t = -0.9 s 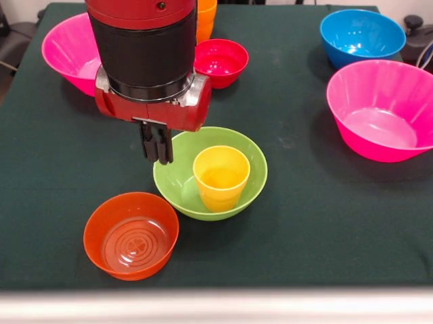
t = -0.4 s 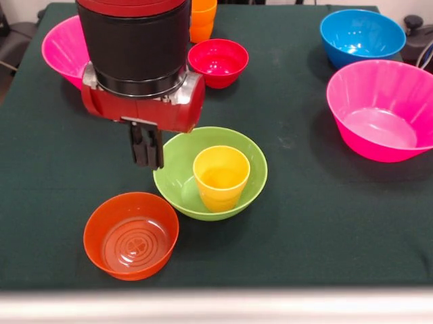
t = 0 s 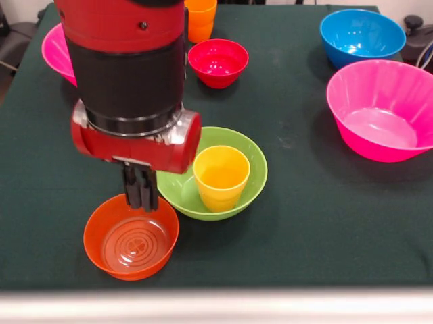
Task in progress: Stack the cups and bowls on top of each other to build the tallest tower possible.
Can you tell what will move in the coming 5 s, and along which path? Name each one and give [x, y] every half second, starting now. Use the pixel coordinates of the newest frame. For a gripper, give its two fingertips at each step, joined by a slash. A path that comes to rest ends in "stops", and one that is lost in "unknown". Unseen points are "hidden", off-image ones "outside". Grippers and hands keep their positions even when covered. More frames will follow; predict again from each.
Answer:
orange bowl: [131, 236] [131, 236] [131, 236] [131, 236] [130, 236] [118, 238] [109, 239] [73, 219] [15, 209] hidden hidden
gripper: [149, 210]/[149, 210] [186, 215]/[174, 213] [196, 228]/[164, 221] [188, 251]/[158, 243] [177, 268]/[147, 259] [153, 269]/[152, 269] [157, 272]/[157, 272] [140, 227]/[140, 227] [57, 242]/[57, 242] outside outside

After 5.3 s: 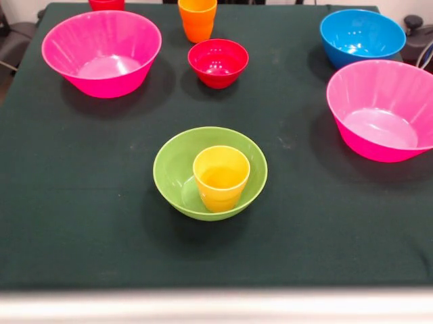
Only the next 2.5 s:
gripper: outside outside outside [200, 265]/[141, 274] [245, 245]/[193, 247] [241, 213]/[197, 215]

